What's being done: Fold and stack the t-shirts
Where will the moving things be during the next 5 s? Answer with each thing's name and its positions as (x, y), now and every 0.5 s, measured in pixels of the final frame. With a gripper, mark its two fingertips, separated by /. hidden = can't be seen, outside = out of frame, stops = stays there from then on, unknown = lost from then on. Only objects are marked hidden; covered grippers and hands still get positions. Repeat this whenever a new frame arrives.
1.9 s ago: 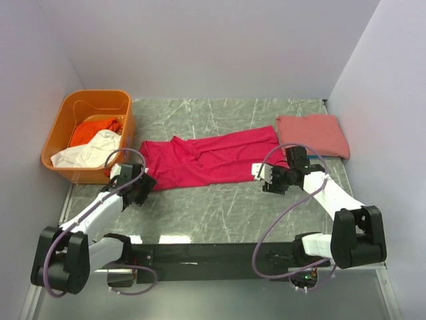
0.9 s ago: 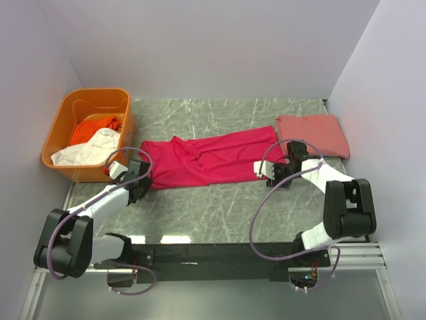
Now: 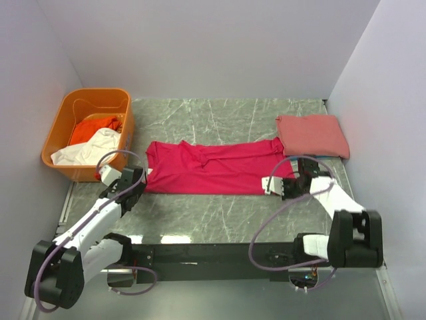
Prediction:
crimson t-shirt: (218, 169) (222, 176) (223, 179) (223, 179) (221, 175) (218, 165) (215, 162) (213, 158) (213, 170) (214, 180) (214, 180)
robot's left gripper: (135, 191)/(139, 185) (139, 193)/(145, 184) (161, 150)/(173, 146) (165, 153)/(170, 152) (166, 143)/(170, 142) (167, 121)/(171, 119) (169, 113)/(178, 107) (150, 80)/(161, 75) (143, 142)/(155, 138) (148, 168)/(160, 163) (159, 178)/(169, 172)
robot's right gripper: (284, 192)/(284, 192) (290, 216)/(289, 207) (274, 177)/(279, 166) (274, 173)/(280, 164) (277, 173)/(283, 164) (277, 181)/(282, 171) (254, 208)/(253, 196) (251, 203)/(251, 203) (233, 231)/(233, 231) (235, 188)/(240, 167) (265, 186)/(273, 178)

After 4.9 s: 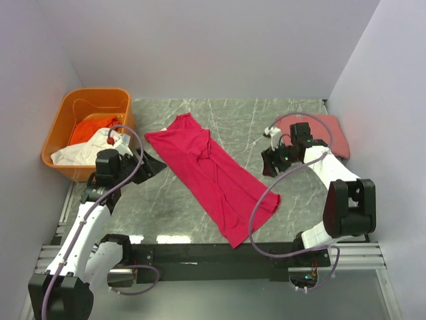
robot's left gripper: (155, 171)/(165, 165) (167, 185)/(176, 180) (167, 186)/(177, 180) (168, 186)/(177, 180) (168, 186)/(177, 180) (168, 186)/(177, 180) (169, 186)/(178, 181) (170, 188)/(179, 182) (176, 190)/(185, 186) (183, 196)/(192, 192) (181, 195)/(191, 191)
robot's right gripper: (262, 174)/(272, 165) (266, 208)/(271, 199) (266, 206)/(268, 202) (268, 204)/(271, 198) (267, 206)/(269, 202) (266, 203)/(266, 202) (260, 208)/(260, 208) (258, 217)/(260, 211) (269, 203)/(275, 197) (271, 207)/(273, 205) (283, 207)/(283, 207)

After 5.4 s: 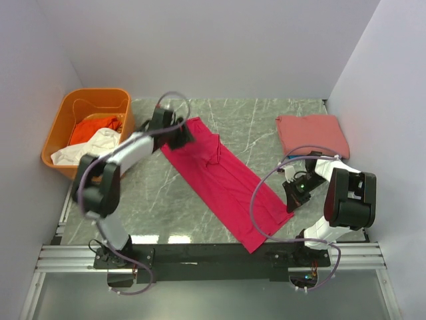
crimson t-shirt: (225, 185) (225, 185) (227, 182) (230, 177) stops
robot's left gripper: (185, 146)/(196, 141) (195, 126)/(205, 121) (200, 121)/(204, 118) (208, 113)/(210, 111) (188, 90)/(197, 82) (146, 142)/(164, 135) (142, 162)/(160, 157) (146, 164)/(164, 159) stops
robot's right gripper: (288, 211)/(288, 211) (288, 212)/(288, 212) (287, 212)/(287, 212) (285, 212)/(285, 211) (281, 185)/(287, 180) (243, 136)/(250, 133) (231, 128)/(239, 132) (226, 124)/(231, 128) (229, 128)/(229, 128) (229, 125)/(229, 125) (218, 129)/(218, 129)

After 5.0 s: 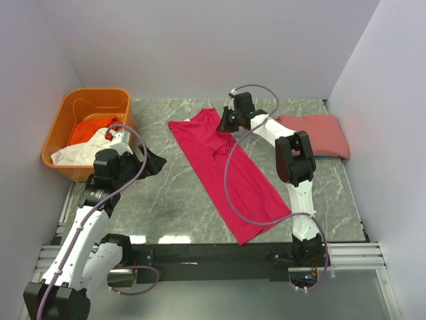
crimson t-shirt: (230, 175) (230, 175) (230, 175) (230, 175) (230, 175) (230, 176) (231, 178) (230, 176) (226, 169) (220, 161) (216, 155)
robot's left gripper: (147, 164)/(165, 160) (148, 164)/(165, 160) (175, 177)/(190, 177) (227, 230)/(235, 245) (244, 232)/(251, 243) (248, 238)/(250, 241) (249, 239)/(249, 239) (244, 234)/(244, 234) (244, 230)/(244, 230) (217, 187)/(217, 187) (201, 170)/(201, 170)
robot's right gripper: (216, 130)/(216, 130) (207, 144)/(210, 144) (231, 148)/(233, 141) (281, 207)/(279, 195) (285, 219)/(282, 207) (287, 217)/(284, 205) (289, 226)/(285, 215) (285, 215)/(285, 215) (277, 191)/(277, 191) (251, 156)/(251, 156) (232, 140)/(232, 140)

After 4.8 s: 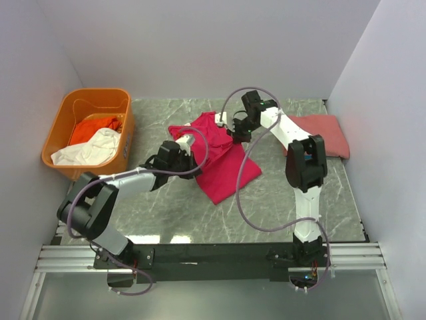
crimson t-shirt: (216, 155) (216, 154) (215, 152) (214, 152) (214, 152) (214, 152) (214, 152) (215, 157) (217, 182) stops
robot's left gripper: (202, 172)/(202, 172) (200, 162)/(200, 162) (191, 159)/(198, 160) (177, 136)/(197, 142) (212, 195)/(222, 211) (210, 187)/(219, 198) (210, 193)/(213, 195) (211, 196)/(212, 196) (216, 232)/(217, 232) (214, 234)/(214, 235) (209, 223)/(209, 223)
robot's right gripper: (234, 142)/(234, 142) (233, 137)/(233, 137) (229, 140)/(232, 128) (249, 142)/(253, 123) (264, 174)/(260, 158) (263, 180)/(257, 164) (255, 179)/(249, 167) (252, 171)/(252, 171) (263, 204)/(263, 204) (264, 209)/(264, 209) (259, 199)/(259, 199)

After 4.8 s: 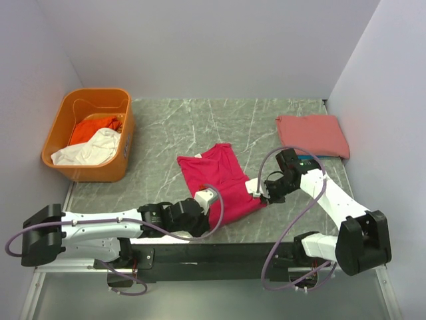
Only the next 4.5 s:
crimson t-shirt: (220, 185) (218, 181) (212, 171) (210, 167) (210, 166) (210, 166) (209, 166) (210, 165) (236, 146) (258, 141)
robot's left gripper: (210, 227)/(210, 227) (201, 204)/(201, 204) (181, 168)/(182, 168) (180, 159)/(181, 159) (167, 151)/(181, 149) (150, 148)/(169, 144) (145, 167)/(164, 164) (146, 168)/(164, 166) (147, 169)/(165, 167) (149, 169)/(167, 168)
robot's right gripper: (260, 202)/(260, 202) (250, 184)/(250, 184) (231, 146)/(231, 146) (226, 141)/(226, 141) (224, 137)/(235, 123) (235, 146)/(249, 144) (223, 156)/(234, 158) (225, 163)/(225, 163) (249, 139)/(250, 139) (272, 129)/(272, 129)

